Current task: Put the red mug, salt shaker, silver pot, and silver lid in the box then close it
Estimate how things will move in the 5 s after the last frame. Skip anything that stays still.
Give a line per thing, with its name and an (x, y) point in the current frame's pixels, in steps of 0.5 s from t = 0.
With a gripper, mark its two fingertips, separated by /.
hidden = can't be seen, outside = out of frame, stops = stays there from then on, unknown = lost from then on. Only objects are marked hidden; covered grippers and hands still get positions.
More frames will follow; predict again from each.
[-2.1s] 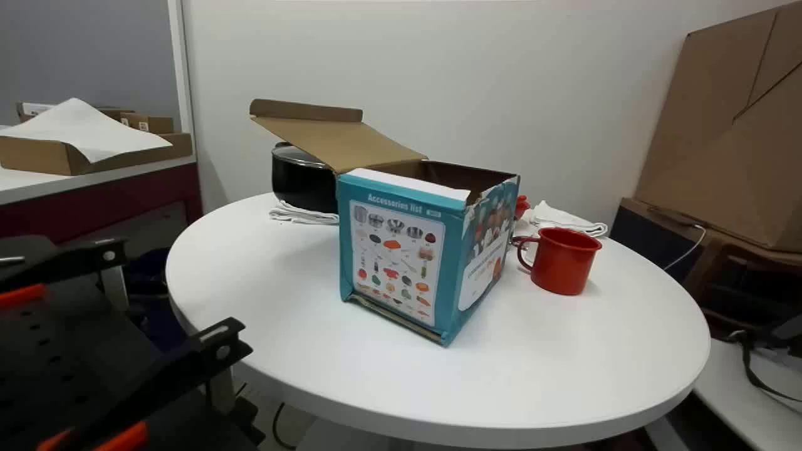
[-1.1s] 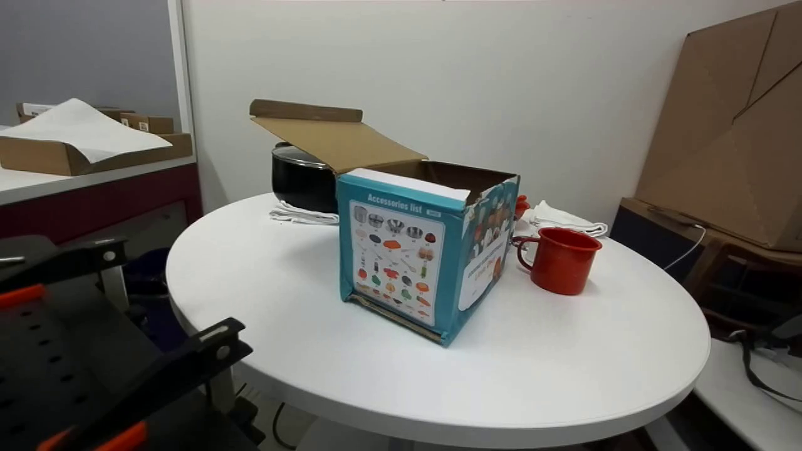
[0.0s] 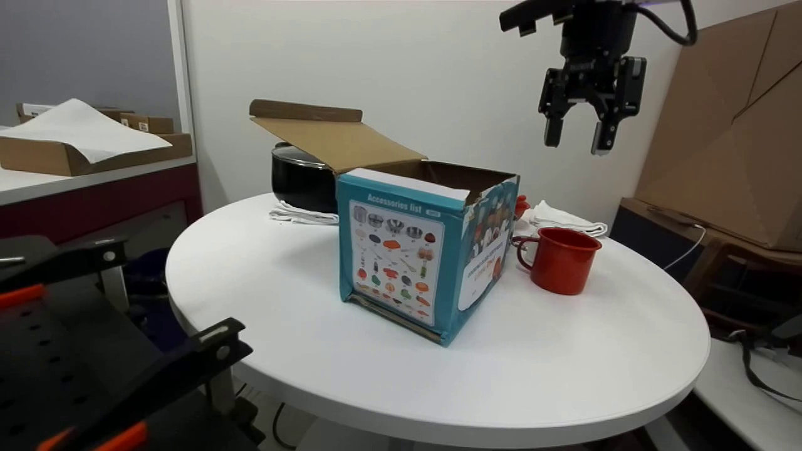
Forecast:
red mug: (561, 261) (561, 261) (560, 261) (559, 256) (554, 242) (550, 229) (553, 186) (528, 119) (441, 104) (399, 124) (421, 107)
gripper: (601, 154)/(555, 147) (641, 208)/(588, 196) (604, 232)/(559, 218) (607, 255)/(563, 239) (590, 275)/(565, 265) (570, 260)/(567, 259) (581, 197)/(578, 196) (571, 109)/(568, 108) (458, 111)/(455, 111) (431, 134)/(428, 134) (459, 114)/(456, 114)

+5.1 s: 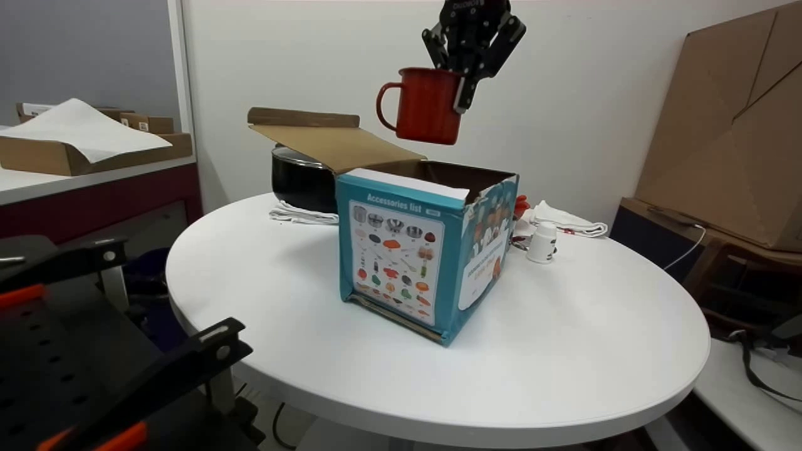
red mug: (424, 105) (437, 138) (451, 183) (445, 212) hidden hidden hidden hidden hidden hidden hidden
gripper: (463, 114)/(459, 114) (472, 143)/(468, 143) (498, 193)/(494, 192) (482, 220)/(478, 220) (460, 219)/(457, 219) (467, 235)/(463, 235) (459, 249)/(452, 248) (462, 253)/(425, 246) (486, 191)/(434, 182) (526, 127)/(472, 125) (563, 109)/(513, 110)

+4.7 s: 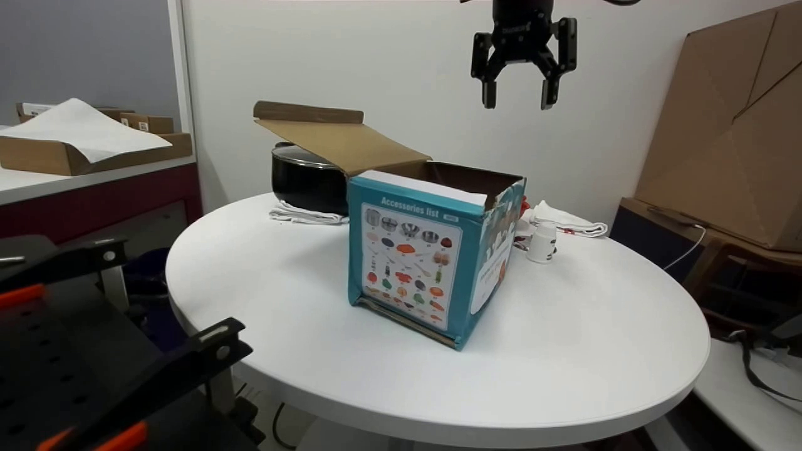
white salt shaker: (541, 243) (541, 243) (541, 243) (541, 243) (541, 243) (544, 232) (548, 217) (564, 148) (540, 124) (478, 126) (446, 123)
gripper: (547, 109)/(494, 109) (572, 131)/(524, 130) (584, 181)/(537, 177) (586, 214)/(541, 206) (576, 232)/(535, 221) (564, 245)/(543, 238) (565, 224)/(546, 218) (581, 148)/(560, 145) (557, 123)/(534, 123) (496, 126)/(472, 127) (460, 113)/(433, 115)

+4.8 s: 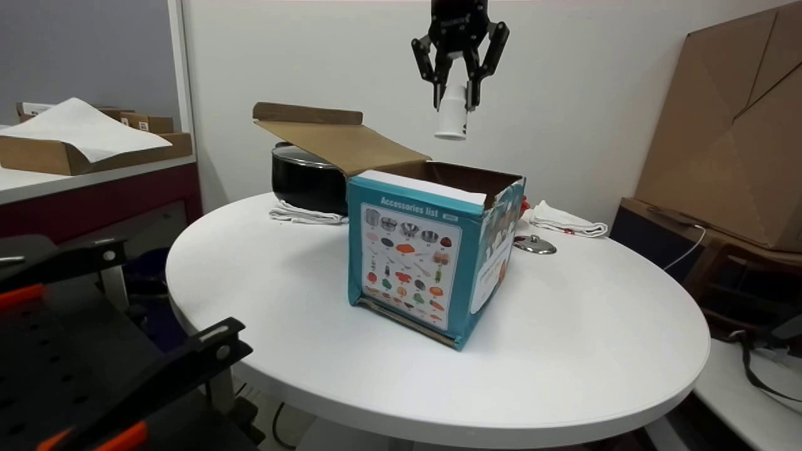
white salt shaker: (452, 114) (436, 136) hidden hidden hidden hidden hidden hidden hidden hidden hidden
gripper: (473, 111)/(447, 113) (455, 133)/(428, 134) (458, 167)/(433, 167) (468, 199)/(444, 198) (463, 223)/(438, 221) (469, 226)/(421, 220) (477, 187)/(424, 182) (496, 128)/(443, 126) (539, 107)/(490, 107) (543, 162)/(500, 156) (534, 216)/(496, 204)

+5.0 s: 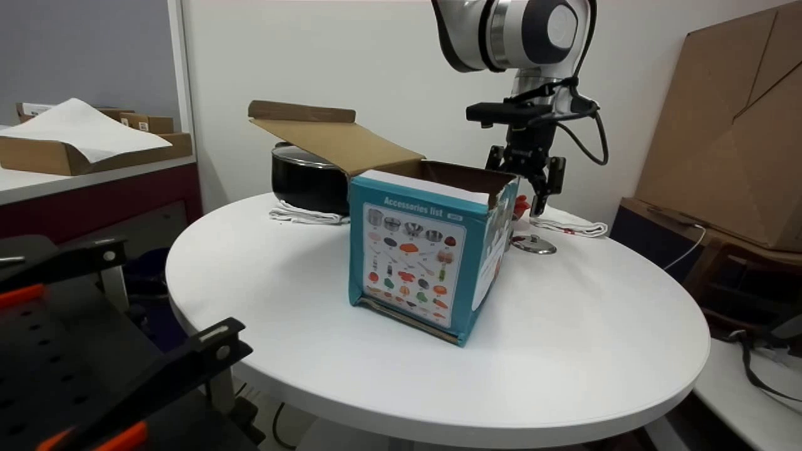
small silver pot: hidden hidden hidden hidden (466, 143) (462, 104) (459, 105) (456, 136) (449, 167) (425, 185) (406, 196)
gripper: (534, 216)/(496, 204) (531, 238)/(501, 225) (501, 248)/(493, 244) (483, 218)/(482, 218) (485, 160)/(484, 160) (488, 118)/(487, 118) (479, 110)/(477, 110) (472, 141)/(470, 141) (497, 199)/(495, 199) (469, 196)/(468, 196) (439, 228)/(438, 228)

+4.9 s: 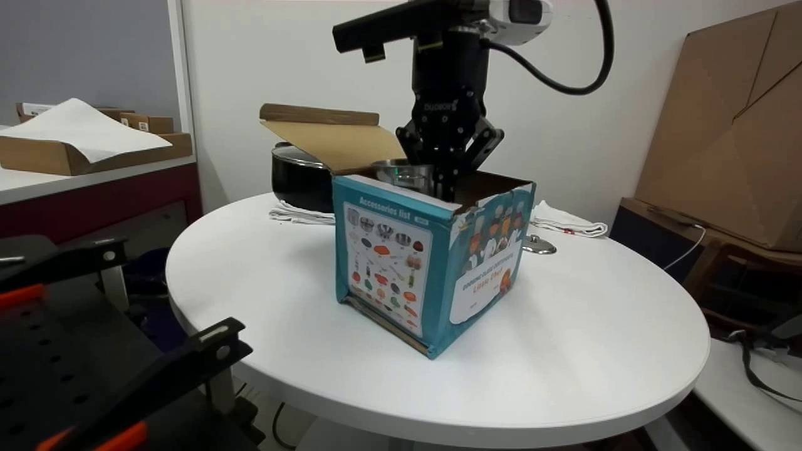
small silver pot: (405, 193) (409, 203) (414, 213) (404, 205) (392, 195) (380, 185) (393, 213) (405, 229) hidden hidden hidden
teal cardboard box: (425, 244) (424, 245) (422, 247) (420, 246) (417, 246) (414, 246) (408, 248) (413, 251) (419, 249) (417, 245) (410, 243)
gripper: (444, 216)/(443, 215) (443, 242)/(442, 242) (449, 241)/(447, 240) (442, 228)/(441, 228) (418, 213)/(417, 213) (414, 216)/(413, 215) (427, 246)/(426, 246) (436, 268)/(435, 267) (439, 290)/(437, 289) (441, 290)/(419, 285) (450, 253)/(398, 244)

